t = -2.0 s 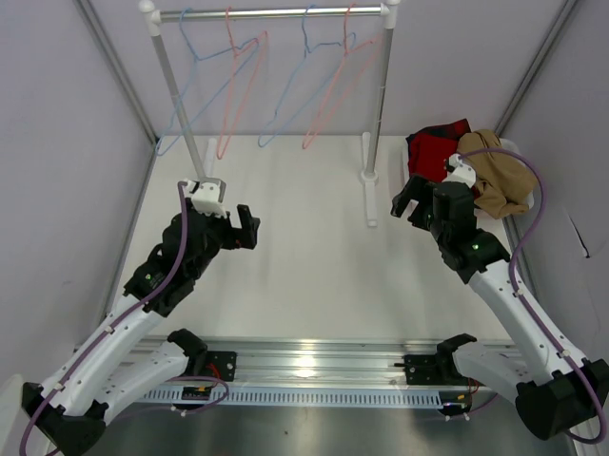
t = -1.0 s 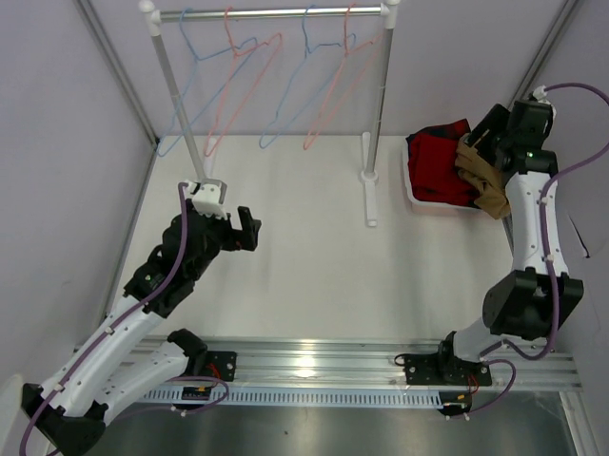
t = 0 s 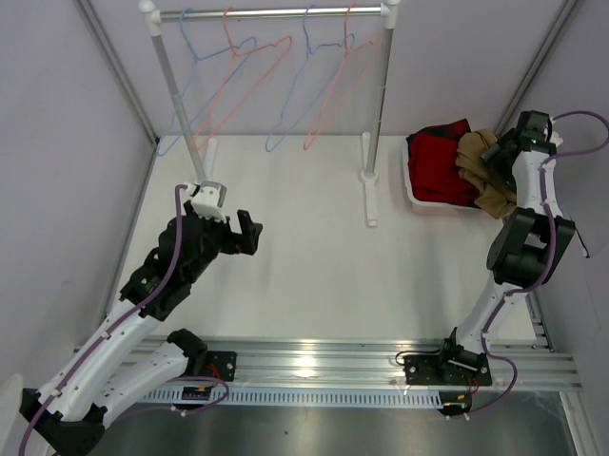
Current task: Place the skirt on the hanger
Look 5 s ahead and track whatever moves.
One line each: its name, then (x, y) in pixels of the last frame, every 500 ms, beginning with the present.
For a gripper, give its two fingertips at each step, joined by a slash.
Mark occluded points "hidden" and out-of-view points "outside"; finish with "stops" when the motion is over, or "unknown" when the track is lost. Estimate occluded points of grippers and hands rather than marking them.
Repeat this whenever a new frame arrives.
brown skirt: (496, 174) (495, 172) (494, 166) (484, 147) (407, 178) (366, 229) (355, 244) stops
robot's left gripper: (227, 218)/(260, 225) (226, 218)/(260, 224) (226, 218)/(260, 224) (226, 218)/(260, 224) (226, 218)/(260, 224) (237, 222)/(269, 226) (249, 248)/(279, 247) (268, 268)/(298, 275) (295, 260)/(326, 277) (314, 242)/(341, 264) (329, 240)/(350, 264)
robot's right gripper: (490, 166)/(511, 188) (500, 168)/(500, 168) (497, 128)/(497, 128) (493, 67)/(493, 67) (404, 115)/(404, 115) (321, 220)/(321, 220) (286, 245)/(308, 241) (334, 248)/(353, 248) (372, 284)/(389, 286) (379, 294)/(395, 298) (380, 298)/(390, 300)

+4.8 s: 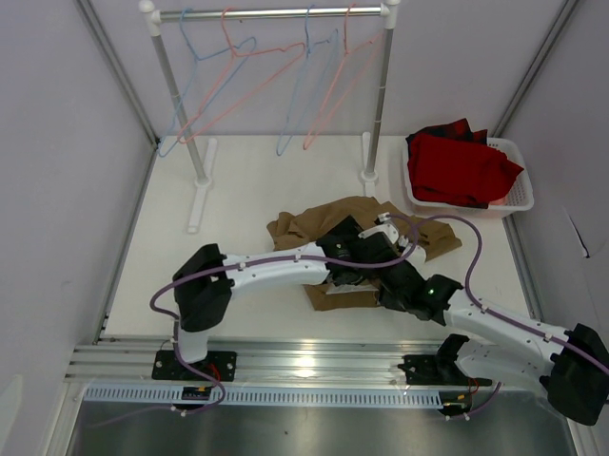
brown skirt: (355, 245) (355, 245) (355, 245) (357, 245) (335, 238) (327, 255) (327, 264) (328, 268) (328, 269) (328, 269) (332, 261)
robot's left gripper: (330, 239)/(352, 263) (323, 240)/(342, 263) (322, 250)/(325, 254) (307, 243)/(308, 243) (278, 214)/(279, 214) (282, 220)/(282, 220) (284, 253)/(299, 252) (269, 255)/(294, 257) (265, 285)/(294, 291) (262, 289)/(282, 294) (265, 262)/(265, 262)
robot's right gripper: (379, 296)/(391, 299) (379, 297)/(387, 299) (383, 294)/(383, 294) (382, 268)/(382, 268) (366, 209)/(366, 209) (369, 211)/(369, 211) (362, 269)/(362, 269) (351, 259)/(351, 259) (349, 257)/(349, 257) (351, 256)/(351, 256) (359, 253)/(359, 253)

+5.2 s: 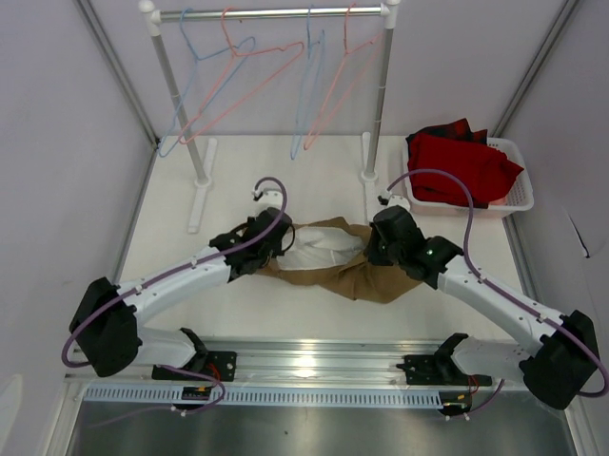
robot's left gripper: (272, 239)/(272, 239) (288, 234)/(288, 234) (282, 256)/(288, 256) (281, 237)/(296, 238) (289, 172)/(309, 178) (325, 70)/(353, 79) (322, 77)/(347, 87) (326, 78)/(346, 86) (331, 83)/(343, 88) (336, 84)/(336, 84) (332, 75)/(332, 75)
robot's right gripper: (367, 251)/(367, 251) (375, 259)/(375, 259) (357, 268)/(357, 268) (364, 262)/(364, 262) (366, 263)/(366, 263) (366, 264)/(366, 264) (367, 268)/(367, 268) stops

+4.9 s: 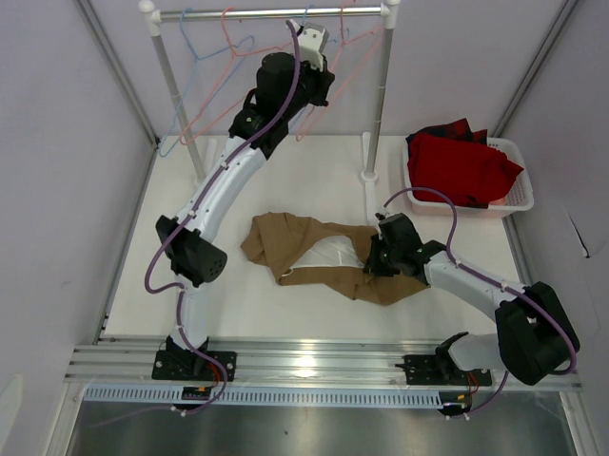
pink wire hanger: (339, 70) (335, 72) (331, 69) (323, 83) (312, 118) (309, 190) (301, 235) (294, 254) (302, 263) (309, 255) (310, 254)
robot's left gripper: (333, 76)/(333, 76) (327, 80)/(327, 80) (323, 73)/(323, 73) (316, 91)/(316, 91) (301, 122)/(301, 122) (299, 199)/(299, 199) (287, 240)/(287, 240) (281, 260)/(281, 260) (290, 266)/(290, 266) (299, 257)/(299, 257) (300, 256)/(300, 256)
robot's right gripper: (366, 270)/(366, 270) (366, 270)/(366, 270) (366, 270)/(366, 270) (366, 271)/(366, 271) (368, 268)/(368, 268) (371, 264)/(371, 264) (374, 263)/(374, 263) (376, 263)/(376, 263) (376, 261)/(376, 261) (376, 259)/(378, 260) (371, 255)/(377, 255)

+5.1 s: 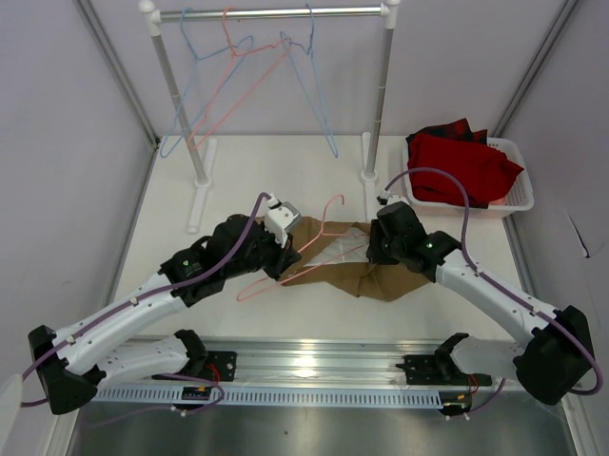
robot's left gripper: (300, 256)/(300, 256) (300, 256)/(300, 256) (299, 259)/(299, 259) (300, 266)/(300, 266) (299, 266)/(299, 266) (297, 266)/(297, 266) (295, 267)/(295, 267) (295, 267)/(295, 267) (295, 266)/(295, 266) (298, 263)/(298, 263) (299, 262)/(299, 262)
robot's right gripper: (368, 254)/(374, 254) (361, 249)/(366, 249) (374, 246)/(379, 247) (374, 244)/(378, 244) (369, 247)/(374, 248) (363, 246)/(370, 246) (363, 242)/(371, 242) (362, 241)/(367, 240) (367, 243)/(367, 243) (375, 237)/(375, 237) (369, 242)/(370, 242)

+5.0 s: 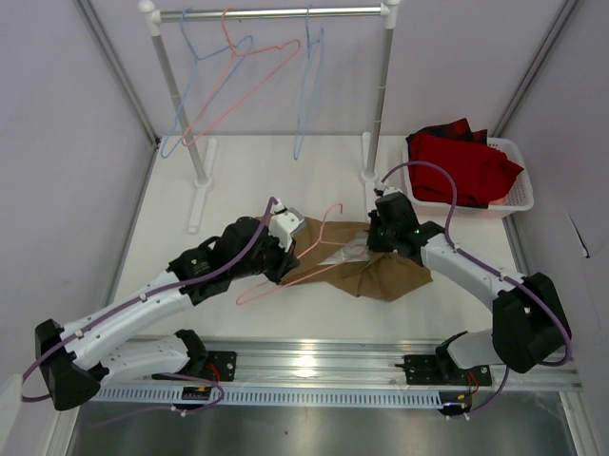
pink wire hanger: (308, 259) (306, 260) (304, 261) (304, 261) (304, 260) (305, 258) (307, 258) (310, 258) (316, 246) (320, 240) (319, 233)
robot's left gripper: (298, 262)/(298, 262) (295, 262)/(295, 262) (294, 264)/(294, 264) (294, 264)/(294, 264) (294, 264)/(294, 264) (295, 262)/(295, 262) (298, 262)/(298, 262) (300, 264)/(300, 264) (307, 247)/(307, 247) (312, 242)/(312, 242) (305, 230)/(305, 230)
robot's right gripper: (368, 243)/(369, 243) (362, 243)/(369, 243) (364, 242)/(371, 241) (366, 245)/(370, 245) (368, 247)/(368, 247) (373, 238)/(373, 238) (380, 235)/(380, 235) (382, 234)/(382, 234) (387, 234)/(387, 234) stops

